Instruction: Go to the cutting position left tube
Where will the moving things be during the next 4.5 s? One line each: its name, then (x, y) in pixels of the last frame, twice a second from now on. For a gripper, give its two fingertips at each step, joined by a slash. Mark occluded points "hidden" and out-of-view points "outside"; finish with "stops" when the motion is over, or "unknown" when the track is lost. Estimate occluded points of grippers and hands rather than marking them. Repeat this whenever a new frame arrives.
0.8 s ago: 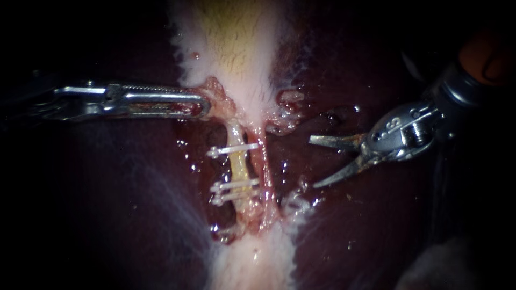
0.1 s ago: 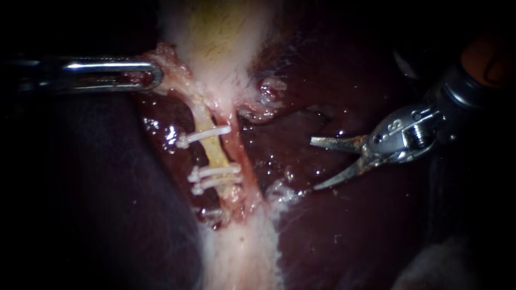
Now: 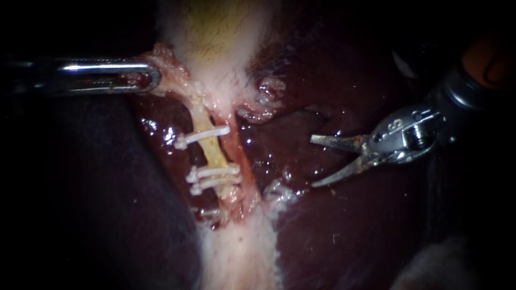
yellowish tube with white clips: (213, 155) (218, 158) (220, 159) (220, 160) (220, 160) (219, 160) (214, 162) (205, 164) (203, 167) (202, 168)
left gripper: (160, 77)/(156, 73) (169, 85)/(164, 78) (173, 88)/(168, 81) stops
right gripper: (310, 139)/(311, 185) (270, 142)/(267, 189) (240, 150)/(235, 197) (228, 146)/(222, 191) (221, 143)/(213, 183) (212, 147)/(203, 180) (194, 155)/(189, 190) (167, 162)/(169, 202) (162, 165)/(164, 205) (159, 168)/(160, 208)

